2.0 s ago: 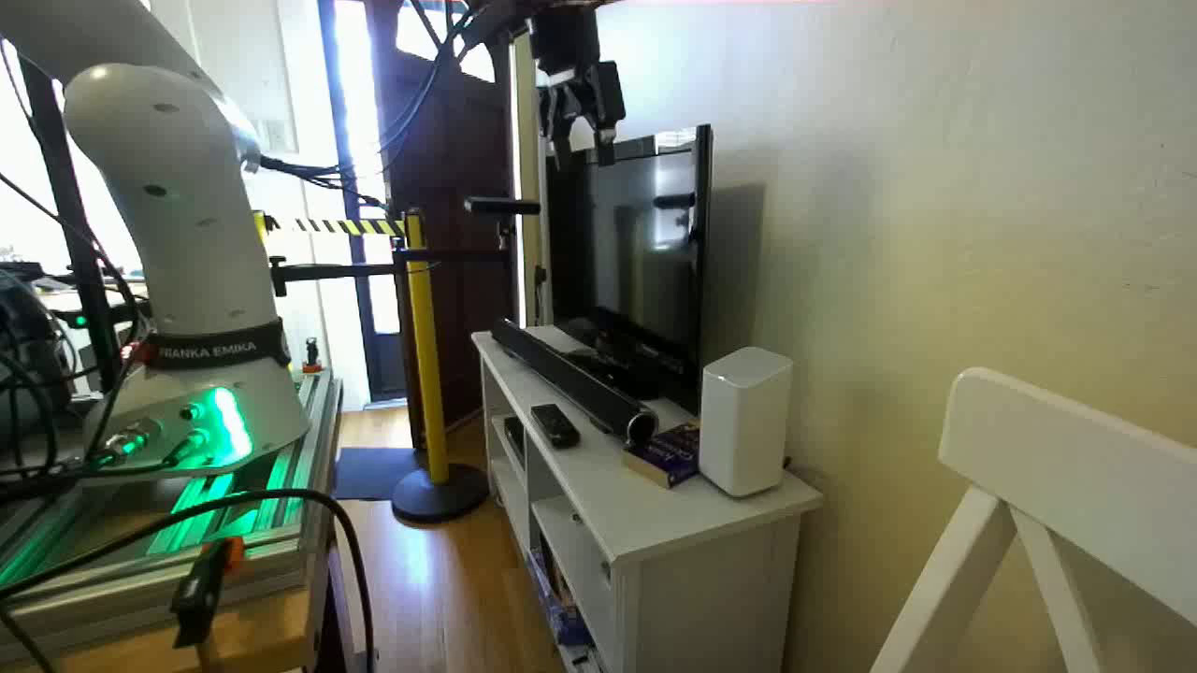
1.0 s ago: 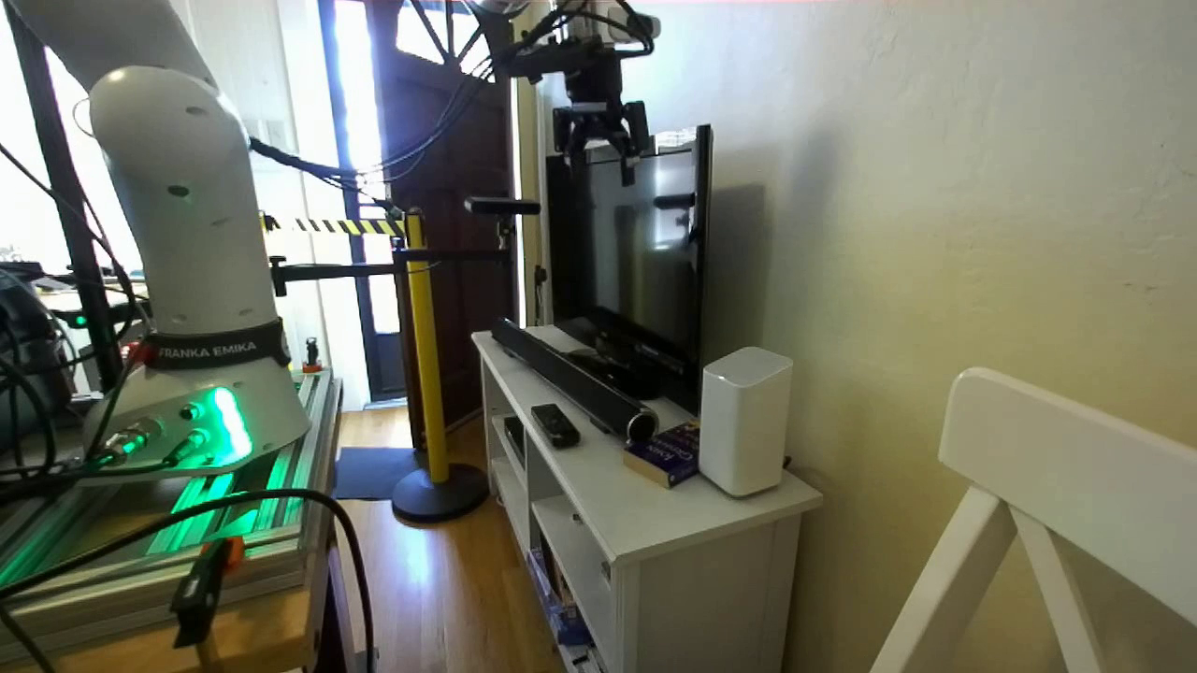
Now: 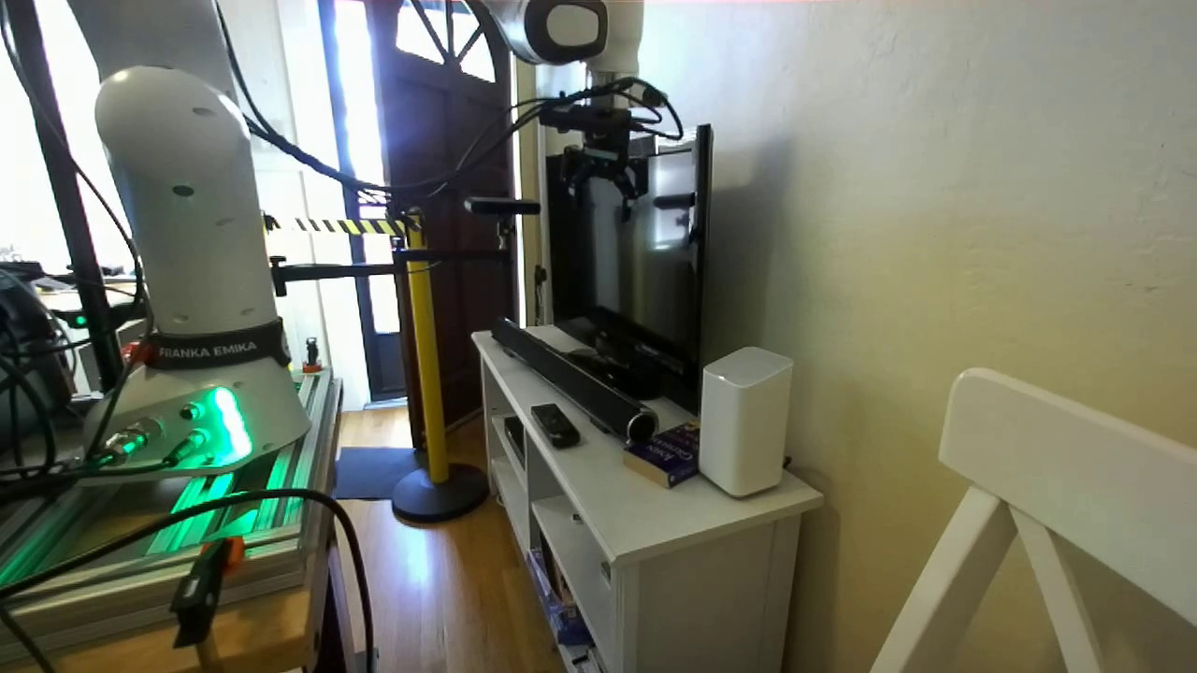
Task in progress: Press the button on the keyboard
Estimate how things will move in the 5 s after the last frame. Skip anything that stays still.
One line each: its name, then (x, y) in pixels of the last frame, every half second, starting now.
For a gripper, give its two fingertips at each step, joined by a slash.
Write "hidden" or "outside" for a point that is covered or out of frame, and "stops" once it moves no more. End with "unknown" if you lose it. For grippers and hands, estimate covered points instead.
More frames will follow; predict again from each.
gripper: (626, 219)/(583, 210) (592, 244)/(564, 233) (610, 261)/(584, 251) (610, 260)/(584, 250) (608, 280)/(584, 268) (576, 315)/(557, 298) (571, 325)/(553, 307) (571, 325)/(553, 307) (572, 339)/(556, 323) (581, 342)/(574, 337) (575, 338)/(575, 338)

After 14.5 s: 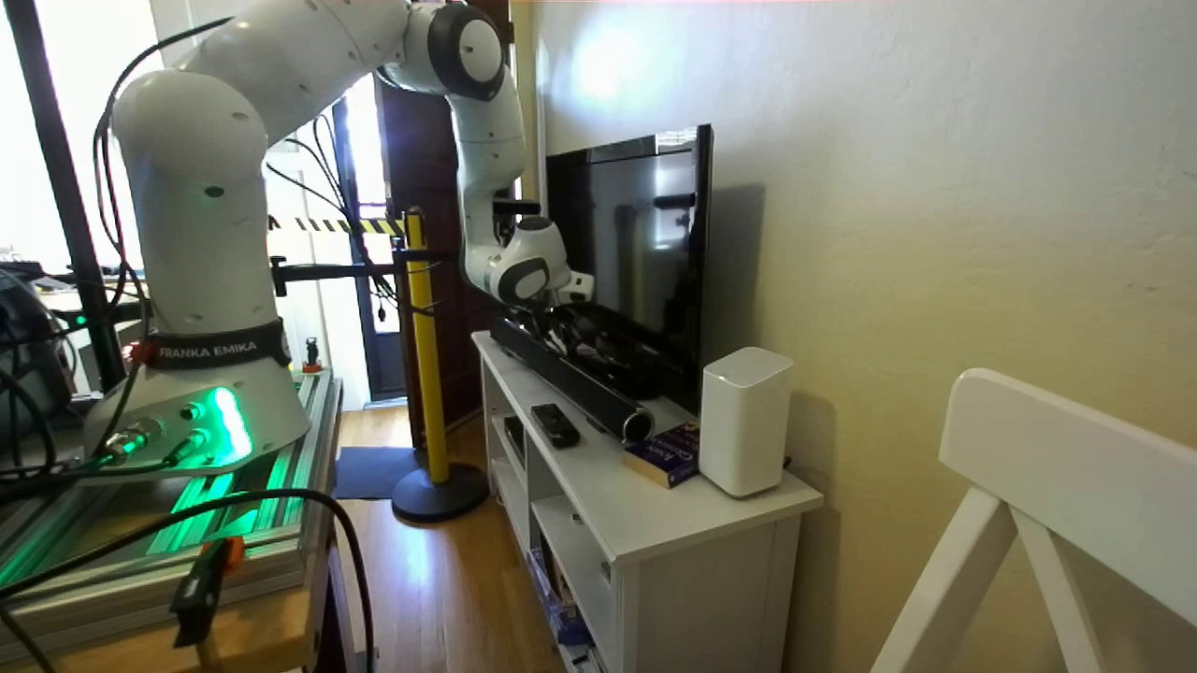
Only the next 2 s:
gripper: (573, 353)/(573, 353) (574, 335)/(574, 335) (547, 333)/(545, 327) (522, 346)/(528, 330) (523, 346)/(529, 330)

